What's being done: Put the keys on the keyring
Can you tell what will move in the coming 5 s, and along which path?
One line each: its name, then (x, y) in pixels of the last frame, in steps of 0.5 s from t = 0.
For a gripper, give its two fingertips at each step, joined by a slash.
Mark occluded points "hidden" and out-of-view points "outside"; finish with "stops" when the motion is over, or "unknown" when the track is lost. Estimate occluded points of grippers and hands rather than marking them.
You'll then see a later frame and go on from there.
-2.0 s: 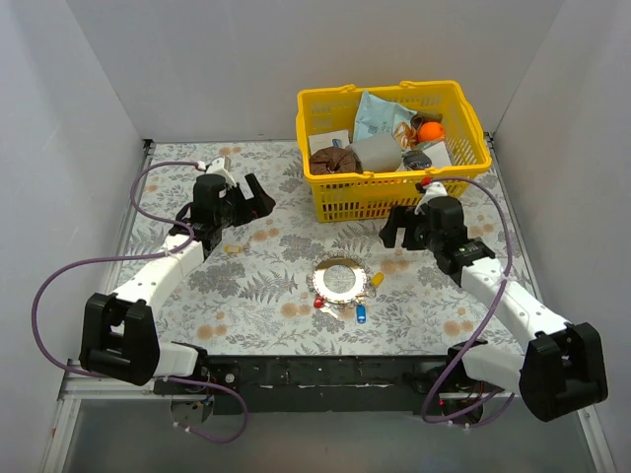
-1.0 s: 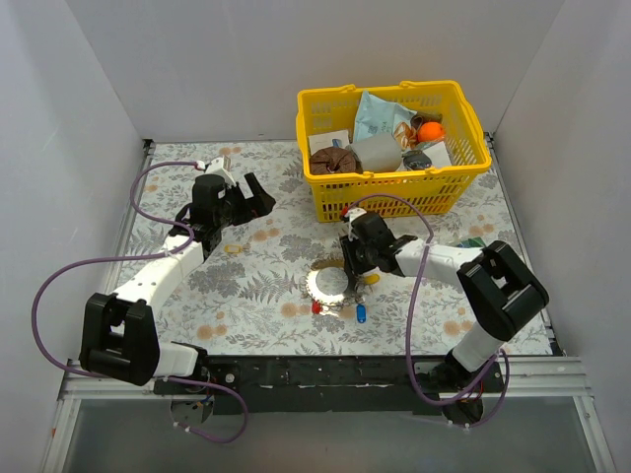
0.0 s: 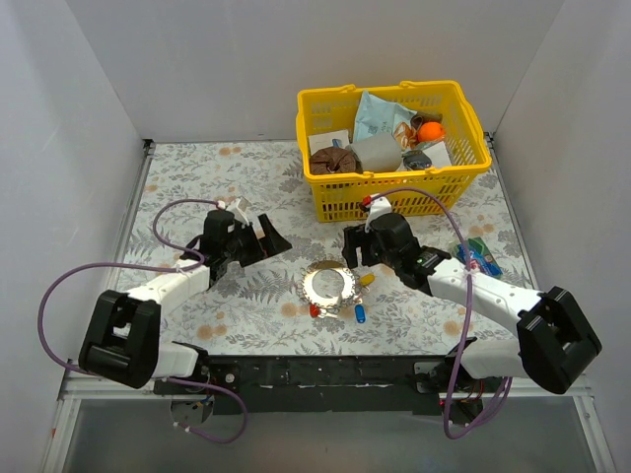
large metal keyring with tagged keys: (328, 284) (328, 284) (327, 284) (322, 283) (317, 282) (315, 282) (315, 281) (311, 267) (309, 260) stops
robot's left gripper: (268, 254)/(291, 245) (278, 275)/(301, 267) (288, 277)/(312, 270) (288, 276)/(313, 269) (287, 258)/(313, 253) (289, 258)/(315, 252) (293, 259)/(318, 253) (292, 259)/(317, 253) (291, 258)/(317, 253) (305, 252)/(310, 251) (305, 263)/(306, 263)
robot's right gripper: (343, 252)/(367, 243) (343, 281)/(364, 270) (333, 288)/(351, 278) (318, 273)/(337, 264) (333, 275)/(348, 263) (334, 304)/(341, 297) (332, 302)/(337, 297) (325, 280)/(325, 280) (330, 270)/(342, 262) (332, 279)/(346, 272) (327, 280)/(344, 270)

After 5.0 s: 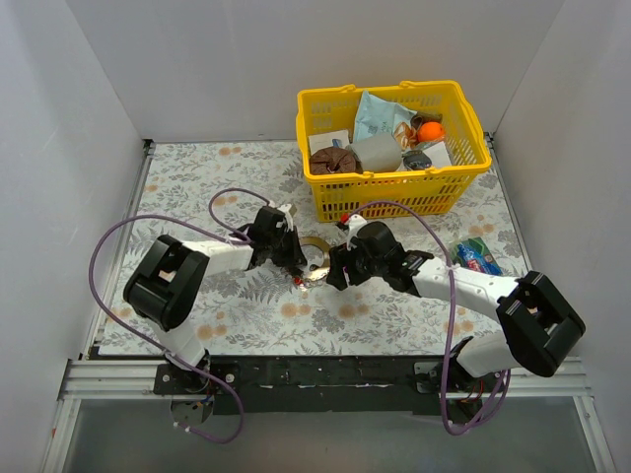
robot's left gripper: (305, 262)/(306, 262) (305, 280)/(306, 280) (303, 264)/(307, 264) (287, 251)/(313, 248) (271, 244)/(290, 233) (270, 248)/(289, 237) stops
robot's right gripper: (327, 280)/(344, 271) (322, 280)/(337, 271) (324, 288)/(338, 279) (329, 291)/(343, 278) (321, 292)/(333, 277) (318, 300)/(325, 287) (317, 302)/(321, 296) (314, 297)/(314, 297) (321, 293)/(321, 293) (310, 306)/(314, 297) (309, 301)/(314, 292)

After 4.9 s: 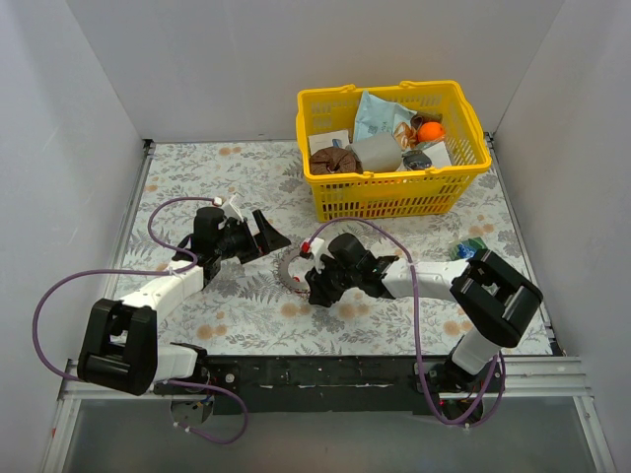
robot's left gripper: (269, 251)/(289, 241) (269, 251)/(289, 241) (269, 251)/(289, 241) (269, 251)/(289, 242) (268, 251)/(289, 242) (269, 252)/(289, 242) (272, 254)/(293, 245) (276, 258)/(299, 251) (287, 262)/(301, 260) (290, 267)/(298, 266) (291, 269)/(297, 269)
robot's right gripper: (309, 301)/(314, 292) (308, 298)/(313, 292) (309, 298)/(309, 298) (312, 287)/(312, 287) (319, 289)/(319, 289) (316, 301)/(324, 288) (314, 299)/(326, 286) (303, 292)/(317, 284) (305, 303)/(315, 302) stops

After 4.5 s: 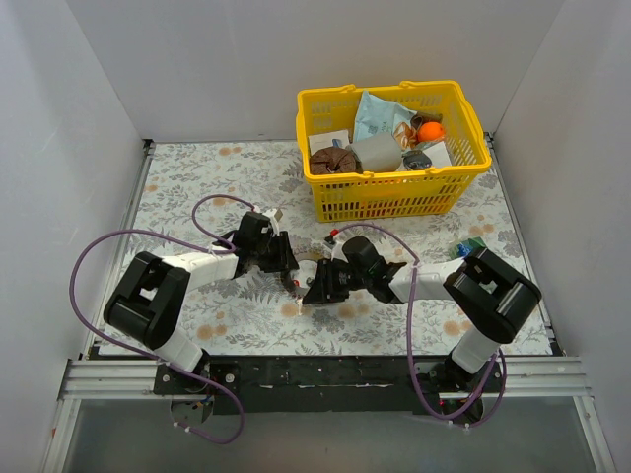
large metal keyring with tagged keys: (305, 274) (307, 274) (309, 275) (308, 276) (303, 275) (303, 269) (312, 267) (321, 279) (329, 286) (321, 290) (317, 290)
robot's left gripper: (290, 267)/(298, 266) (291, 270)/(297, 269) (294, 275)/(300, 274) (294, 278)/(300, 278) (289, 275)/(299, 274) (288, 248)/(306, 249) (298, 251)/(315, 262) (309, 255)/(318, 273) (314, 260)/(318, 268) (318, 261)/(319, 265) (320, 265)/(320, 266)
robot's right gripper: (303, 301)/(310, 301) (306, 302)/(311, 302) (312, 298)/(316, 299) (315, 298)/(315, 298) (319, 293)/(319, 293) (320, 274)/(320, 274) (324, 263)/(324, 263) (320, 254)/(320, 254) (319, 262)/(319, 262) stops

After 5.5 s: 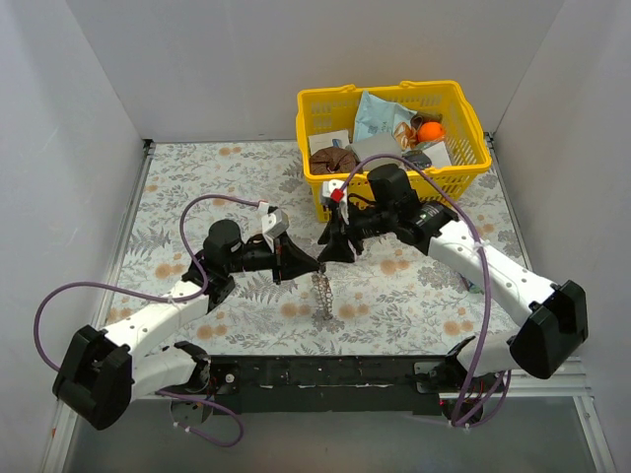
robot's left gripper: (319, 265)/(320, 266) (318, 265)/(319, 266) (318, 257)/(318, 259) (317, 256)/(317, 257) (318, 257)/(318, 258) (313, 252)/(317, 269) (314, 249)/(318, 261) (315, 252)/(318, 263) (317, 256)/(319, 263) (319, 261)/(319, 262) (316, 262)/(317, 263)
robot's right gripper: (317, 258)/(317, 242) (327, 262)/(330, 238) (328, 260)/(327, 241) (320, 262)/(319, 250) (317, 256)/(317, 256) (317, 260)/(317, 260) (318, 263)/(318, 263) (319, 262)/(319, 262) (319, 260)/(319, 260) (320, 259)/(320, 259) (323, 262)/(326, 238)

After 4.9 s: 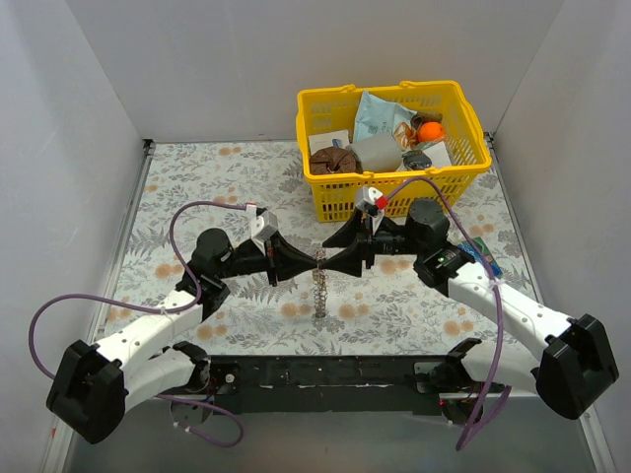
large metal keyring with tagged keys: (319, 284) (316, 281) (304, 267) (293, 253) (288, 249) (296, 252) (295, 255) (282, 239) (270, 211) (237, 214) (214, 218)
robot's left gripper: (317, 262)/(317, 263) (314, 260)/(315, 261) (307, 238)/(308, 240) (289, 227)/(290, 228) (280, 222)/(281, 224) (286, 229)/(287, 230) (285, 228)/(286, 229) (275, 216)/(276, 217) (262, 190)/(263, 190) (227, 189)/(228, 189) (191, 196)/(193, 196)
robot's right gripper: (321, 263)/(322, 244) (333, 249)/(345, 219) (330, 252)/(342, 224) (325, 262)/(335, 235) (320, 268)/(329, 245) (318, 271)/(328, 249) (320, 273)/(330, 251) (314, 276)/(325, 256) (297, 277)/(308, 256) (278, 267)/(289, 248) (248, 254)/(259, 237)

